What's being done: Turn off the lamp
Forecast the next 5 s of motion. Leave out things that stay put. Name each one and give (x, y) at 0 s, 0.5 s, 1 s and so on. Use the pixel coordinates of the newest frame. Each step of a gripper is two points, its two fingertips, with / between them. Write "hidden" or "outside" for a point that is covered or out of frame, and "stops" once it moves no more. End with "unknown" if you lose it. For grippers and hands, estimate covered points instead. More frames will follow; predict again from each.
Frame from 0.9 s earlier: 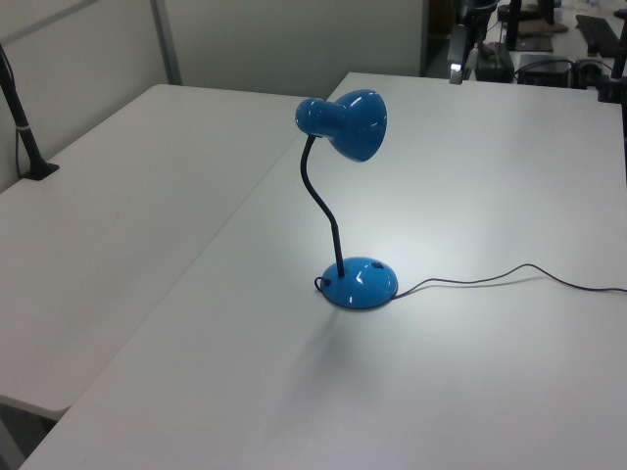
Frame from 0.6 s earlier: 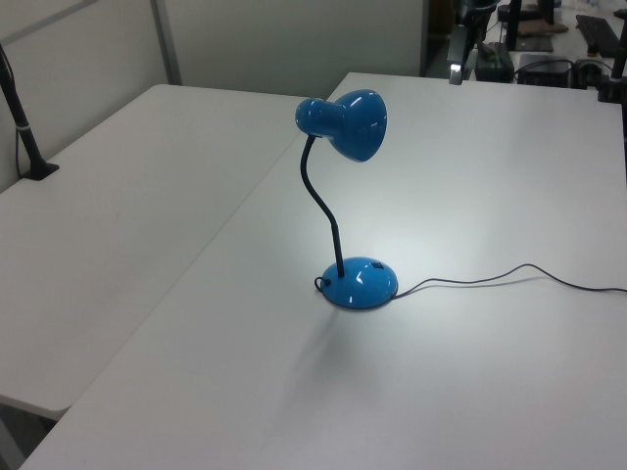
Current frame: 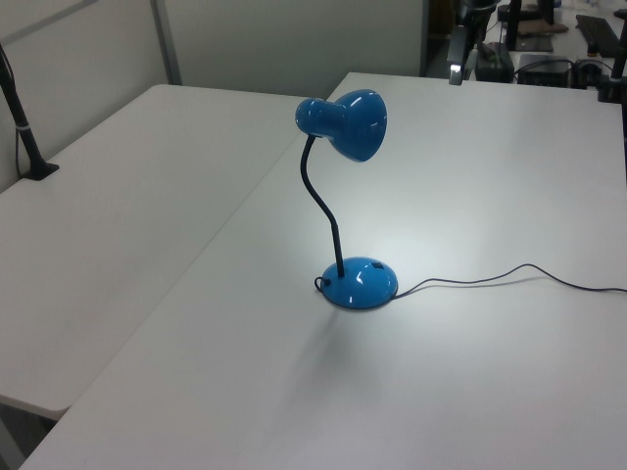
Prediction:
gripper: (469, 69)/(455, 84) (466, 74)/(465, 91) (466, 104)/(470, 121) (451, 165)/(451, 168) (412, 213)/(412, 213) (392, 244)/(392, 244) (384, 261)/(384, 261) stops

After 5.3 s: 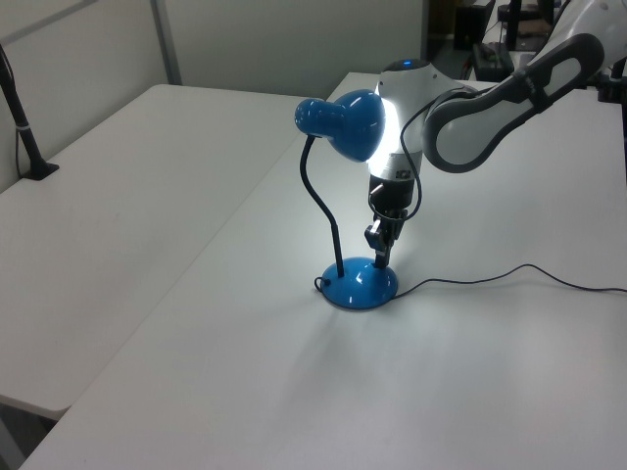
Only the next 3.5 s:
gripper: (381, 263)/(381, 263) (381, 263)/(381, 264) (381, 264)/(381, 264) (385, 265)/(385, 265) (410, 278)/(410, 278) (447, 231)/(447, 231) (492, 110)/(485, 122) (479, 51)/(465, 66)

